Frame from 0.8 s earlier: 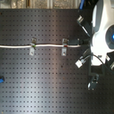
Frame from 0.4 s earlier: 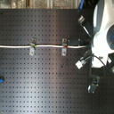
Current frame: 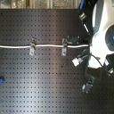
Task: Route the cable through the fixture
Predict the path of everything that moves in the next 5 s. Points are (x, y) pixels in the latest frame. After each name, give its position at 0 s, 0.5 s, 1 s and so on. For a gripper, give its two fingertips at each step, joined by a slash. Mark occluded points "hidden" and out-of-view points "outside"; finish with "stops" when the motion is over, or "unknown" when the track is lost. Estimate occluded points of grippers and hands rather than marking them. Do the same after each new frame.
white cable: (48, 45) (47, 45) (46, 45) (46, 45) (46, 45) (47, 45) (47, 45) (47, 45) (47, 45) (49, 46) (50, 46)
robot's right gripper: (89, 48)/(90, 47) (88, 48)/(88, 47) (86, 47)/(87, 46) (85, 47)/(86, 46) (85, 46)/(86, 46) (85, 47)/(86, 46) (87, 47)/(87, 46) (86, 48)/(86, 48) (85, 47)/(86, 47) (86, 46)/(86, 46) (88, 45)/(89, 46)

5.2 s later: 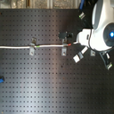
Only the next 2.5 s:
robot's right gripper: (88, 44)/(89, 45) (87, 42)/(88, 42) (86, 43)/(87, 43) (88, 41)/(89, 41) (87, 41)/(87, 40) (86, 42)/(87, 42)

